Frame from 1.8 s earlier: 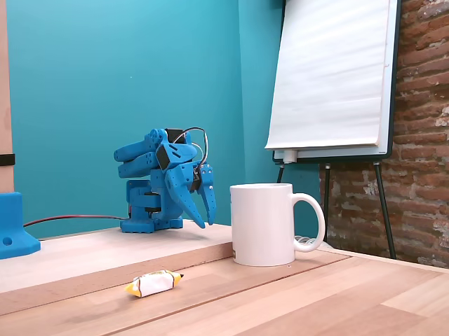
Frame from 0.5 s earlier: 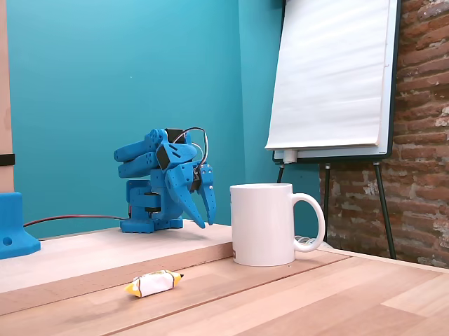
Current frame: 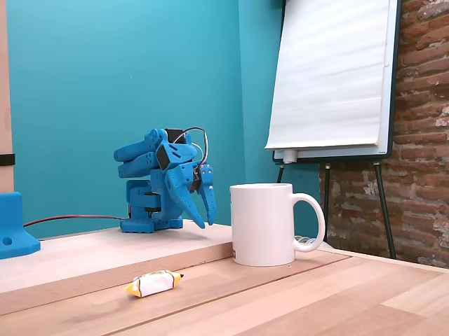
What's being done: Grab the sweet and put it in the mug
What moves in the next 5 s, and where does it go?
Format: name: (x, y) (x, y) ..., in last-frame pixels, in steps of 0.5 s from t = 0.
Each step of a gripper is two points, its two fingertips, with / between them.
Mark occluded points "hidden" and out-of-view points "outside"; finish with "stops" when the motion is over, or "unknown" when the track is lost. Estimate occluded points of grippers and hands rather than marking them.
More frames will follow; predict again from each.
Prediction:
blue robot gripper: (203, 228)/(211, 224) (205, 221)/(213, 218) (215, 142)/(221, 135) (188, 187)/(194, 184) (166, 219)/(171, 220) (155, 246)/(161, 245) (140, 253)/(160, 253) (135, 259)/(162, 258) (133, 259)/(164, 256) (135, 260)/(166, 261) (136, 259)/(167, 263)

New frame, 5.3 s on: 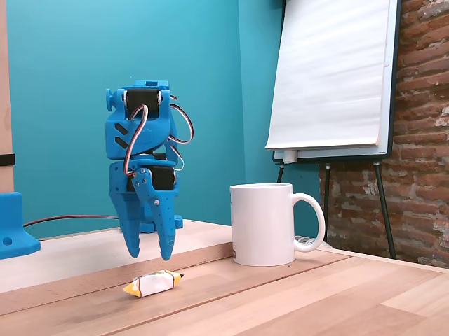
white and yellow wrapped sweet: (154, 284) (154, 284) (154, 284) (154, 284) (154, 284) (154, 284) (154, 284) (152, 284) (150, 284) (145, 284) (131, 284)
blue robot gripper: (135, 258)/(166, 260) (133, 262)/(164, 265) (122, 268)/(153, 272) (122, 269)/(153, 273) (119, 268)/(158, 270) (133, 267)/(176, 268) (133, 268)/(178, 267) (129, 274)/(175, 272) (124, 283)/(170, 281) (119, 291)/(161, 289) (119, 291)/(143, 291)

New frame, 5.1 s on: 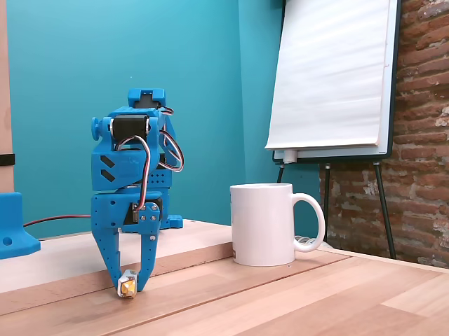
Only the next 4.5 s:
white and yellow wrapped sweet: (128, 284) (125, 188) (193, 150) (248, 137) (253, 158) (252, 167) hidden hidden hidden hidden
blue robot gripper: (119, 291)/(140, 291) (116, 194)/(135, 197) (185, 160)/(203, 158) (244, 148)/(256, 144) (248, 166)/(262, 161) (245, 174)/(262, 169) (235, 173)/(250, 168) (209, 192)/(218, 187) (192, 227)/(199, 223) (189, 234)/(196, 230)

